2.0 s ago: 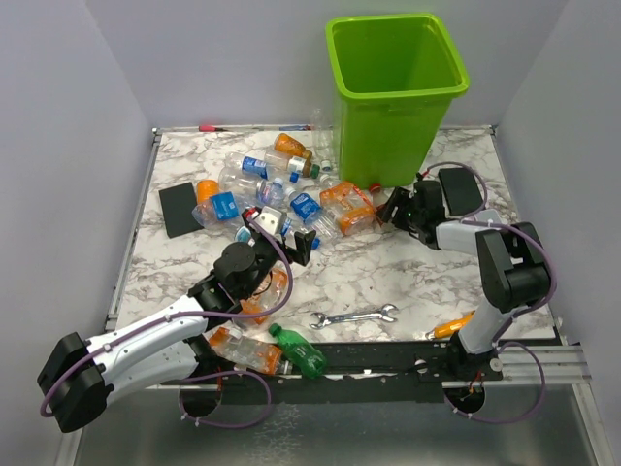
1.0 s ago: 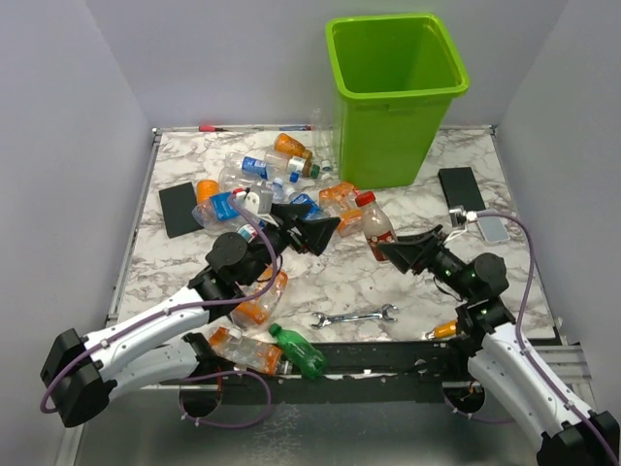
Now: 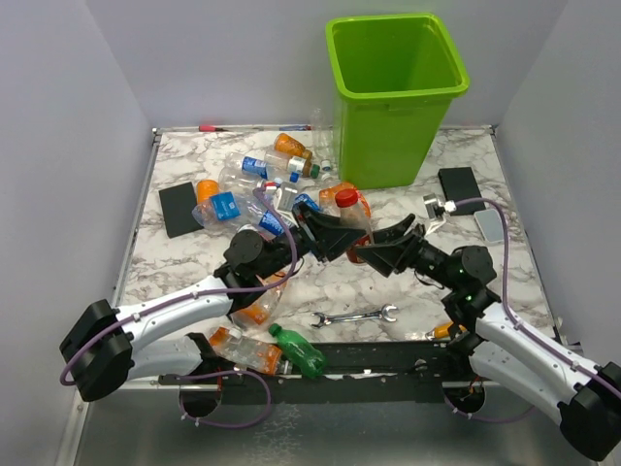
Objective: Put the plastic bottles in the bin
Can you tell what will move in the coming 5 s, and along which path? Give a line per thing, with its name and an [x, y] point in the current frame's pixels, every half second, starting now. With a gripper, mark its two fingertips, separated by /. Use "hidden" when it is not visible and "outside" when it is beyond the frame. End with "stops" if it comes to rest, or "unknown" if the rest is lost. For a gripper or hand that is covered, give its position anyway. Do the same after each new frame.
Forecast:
small clear bottle with red cap: [354, 226] [340, 222] [336, 230] [335, 230] [334, 230] [338, 216] [442, 65] [435, 56] [406, 68] hidden hidden
robot's left gripper: [358, 221]/[364, 228] [341, 217]/[349, 228] [334, 229]/[343, 242] [336, 230]/[344, 243] [334, 234]/[342, 246] [314, 216]/[340, 245] [281, 208]/[315, 227] [269, 206]/[306, 222] [272, 208]/[308, 225] [272, 210]/[308, 225] [255, 210]/[294, 217]
robot's right gripper: [355, 246]/[358, 235] [376, 224]/[389, 200] [345, 195]/[365, 182] [323, 209]/[346, 197] [327, 217]/[340, 212] [341, 195]/[354, 190] [458, 39]/[478, 44] [445, 28]/[458, 36] [406, 46]/[428, 55] [379, 50]/[411, 54] [368, 183]/[392, 181]

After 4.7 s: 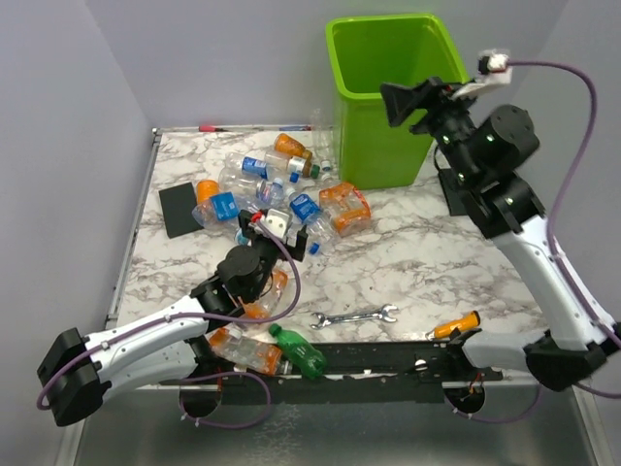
flattened bottle with orange label: [344, 208] [344, 208] [344, 208] [343, 208] [343, 227] [346, 244] [346, 244] [348, 241] [356, 224] [359, 221] [358, 220]
blue-label water bottle with white cap: [311, 215] [311, 215] [311, 215] [311, 215] [305, 223] stops
robot's left gripper: [269, 210]/[305, 224] [245, 207]/[285, 211] [250, 212]/[288, 219] [254, 212]/[292, 221] [257, 213]/[295, 222] [272, 218]/[308, 231] [294, 226]/[325, 245] [295, 227]/[326, 245] [297, 217]/[329, 231] [329, 219]/[350, 230] [348, 230]/[356, 235]
robot's right gripper: [382, 84]/[414, 83] [361, 226]/[382, 226] [349, 226]/[373, 229] [355, 208]/[375, 215] [360, 227]/[370, 233] [366, 235]/[386, 244] [354, 235]/[372, 238] [364, 236]/[366, 236] [379, 220]/[381, 219] [382, 216]/[384, 216] [380, 213]/[381, 213]

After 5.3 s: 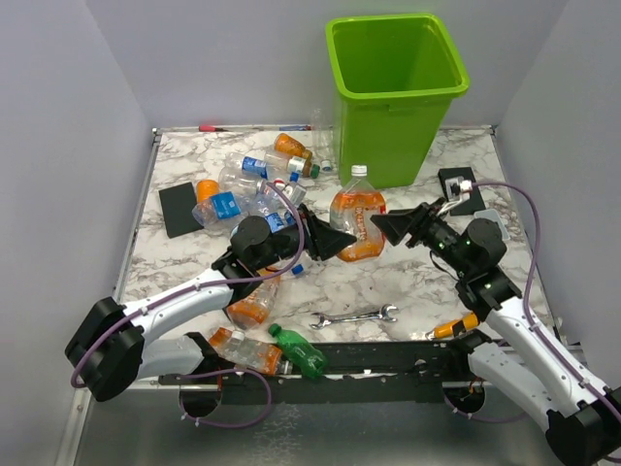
flattened bottle with orange label: [357, 218] [332, 217] [315, 216] [316, 216] [316, 216] [350, 156] [388, 88] [405, 47] [385, 60] hidden hidden
robot's left gripper: [349, 231]/[355, 235] [317, 214]/[327, 224] [305, 224]/[316, 234] [308, 226]/[318, 236] [305, 225]/[319, 238] [279, 210]/[313, 231] [264, 206]/[301, 221] [244, 207]/[284, 215] [215, 211]/[257, 208] [219, 211]/[261, 210] [228, 211]/[269, 213]
robot's right gripper: [374, 214]/[389, 210] [383, 169]/[403, 158] [325, 175]/[350, 165] [316, 185]/[334, 179] [319, 186]/[328, 183] [339, 164]/[348, 161] [442, 61]/[458, 59] [434, 16]/[446, 20] [405, 39]/[416, 43] [387, 42]/[410, 50] [396, 70]/[418, 72]

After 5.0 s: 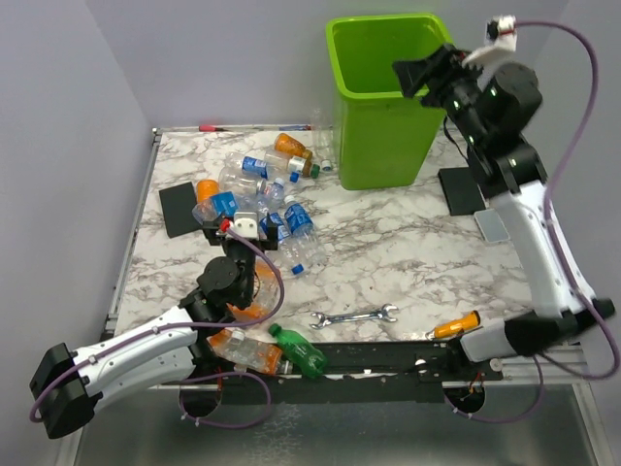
blue-label water bottle with white cap: [304, 229] [304, 229] [304, 229] [304, 228] [304, 226] [308, 222] [316, 217] [319, 216] [324, 220] stops
robot's left gripper: [227, 211]/[268, 213] [268, 206]/[305, 216] [281, 221]/[314, 216] [283, 228]/[314, 221] [292, 233]/[312, 229] [304, 208]/[321, 210] [309, 225]/[322, 238] [313, 219]/[326, 234] [318, 224]/[330, 240] [321, 226]/[337, 247] [325, 233]/[335, 246]
robot's right gripper: [395, 63]/[417, 66] [375, 220]/[390, 220] [372, 241]/[386, 242] [374, 242]/[388, 244] [377, 244]/[392, 245] [379, 230]/[400, 228] [363, 211]/[377, 201] [331, 195]/[346, 190] [327, 189]/[333, 187] [322, 191]/[328, 187] [314, 200]/[329, 192]

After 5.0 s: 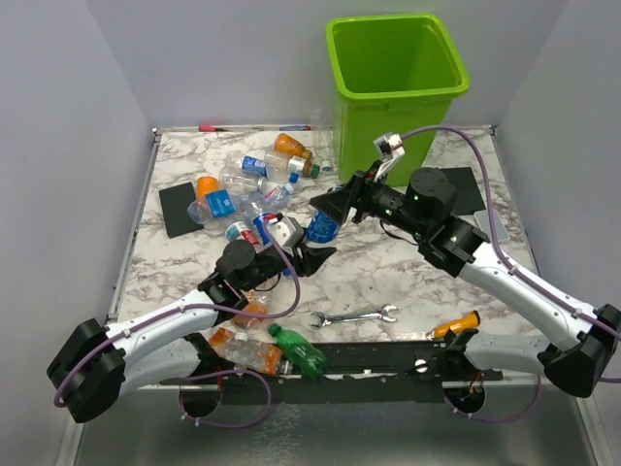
blue-label water bottle with white cap: [323, 222] [317, 217] [319, 215] [327, 211] [431, 92] [443, 46] hidden hidden hidden hidden hidden
robot's left gripper: [325, 233]/[335, 246] [322, 227]/[333, 241] [323, 228]/[334, 241] [315, 220]/[339, 246] [284, 206]/[316, 226] [266, 202]/[301, 217] [264, 205]/[300, 217] [252, 203]/[289, 207] [247, 214]/[280, 207] [256, 222]/[283, 214] [263, 227]/[277, 223]
robot's right gripper: [312, 199]/[327, 191] [319, 198]/[329, 194] [318, 188]/[326, 184] [324, 183]/[331, 180] [467, 37]/[484, 39] [460, 3]/[474, 8] [429, 17]/[459, 27] [410, 104]/[430, 96] [372, 228]/[384, 228] [374, 231]/[386, 230] [376, 232]/[388, 230]

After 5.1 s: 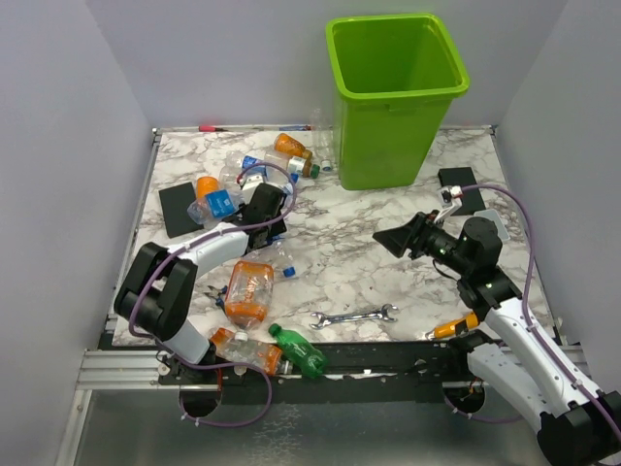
Pepsi bottle with blue cap: [273, 238] [296, 207] [299, 202] [305, 196] [317, 200] [319, 223] [322, 233] [323, 230] [331, 226] [345, 223] [347, 223]
robot's left gripper: [264, 227]/[279, 223] [288, 200]/[296, 193] [293, 192]/[298, 186] [286, 194]/[300, 181] [259, 182]/[295, 202] [300, 209]/[308, 242] [307, 214]/[307, 229] [309, 210]/[311, 225] [330, 224]/[339, 240] [349, 242]/[355, 255] [352, 246]/[358, 258]
robot's right gripper: [375, 234]/[387, 231] [341, 245]/[353, 239] [318, 235]/[328, 230] [323, 236]/[325, 235] [355, 241]/[360, 239] [348, 249]/[354, 248] [349, 257]/[354, 255] [346, 250]/[362, 242] [376, 217]/[394, 200] [347, 196]/[366, 183] [335, 192]/[346, 184]

